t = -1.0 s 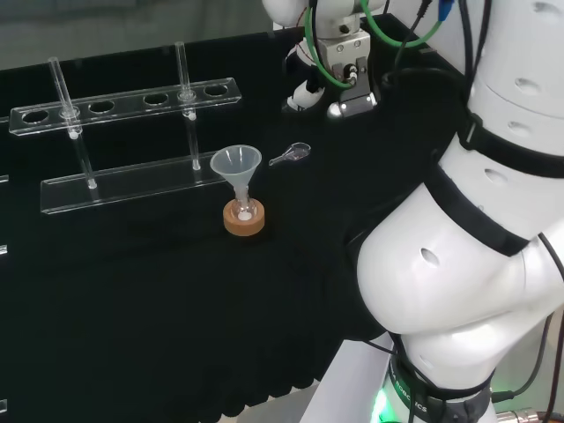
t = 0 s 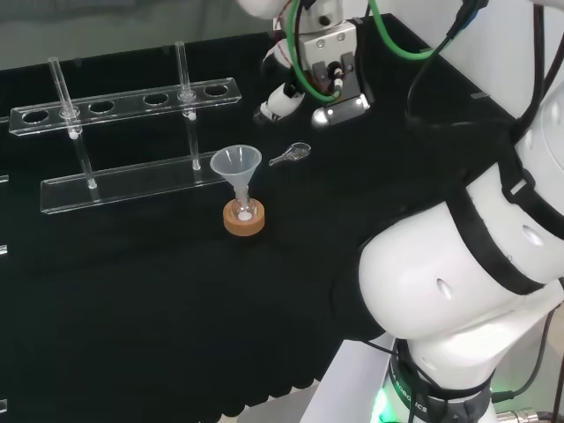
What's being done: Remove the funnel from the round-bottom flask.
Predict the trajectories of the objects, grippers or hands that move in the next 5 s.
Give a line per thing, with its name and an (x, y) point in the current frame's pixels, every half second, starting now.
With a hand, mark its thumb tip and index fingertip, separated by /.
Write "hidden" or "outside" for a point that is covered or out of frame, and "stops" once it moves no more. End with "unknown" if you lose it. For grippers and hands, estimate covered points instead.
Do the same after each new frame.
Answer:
white robot hand: (257, 119)/(265, 76) (232, 134)/(241, 86) (221, 148)/(225, 99) (214, 164)/(212, 115) (213, 175)/(206, 128) (216, 183)/(207, 137) (218, 183)/(210, 138) (220, 182)/(212, 139) (222, 183)/(215, 141) (224, 190)/(219, 148) (230, 193)/(225, 148)

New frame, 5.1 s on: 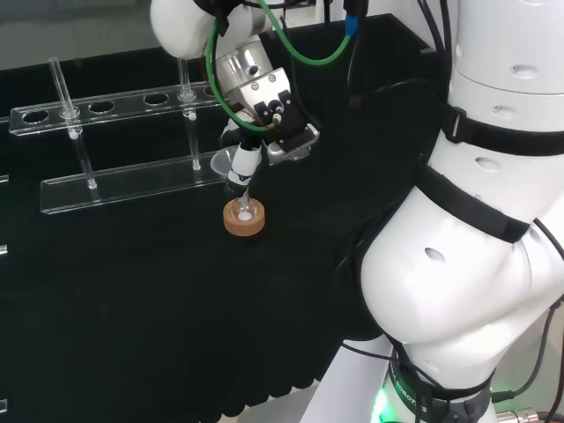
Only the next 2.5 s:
translucent plastic funnel: (238, 169) (236, 171) (240, 170) (238, 162) (236, 148) (236, 116)
small round-bottom glass flask: (244, 205) (244, 205) (253, 203) stops
white robot hand: (232, 193)/(227, 148) (227, 192)/(218, 151) (230, 188)/(224, 151) (231, 180)/(225, 144) (229, 167)/(224, 131) (227, 136)/(225, 97)

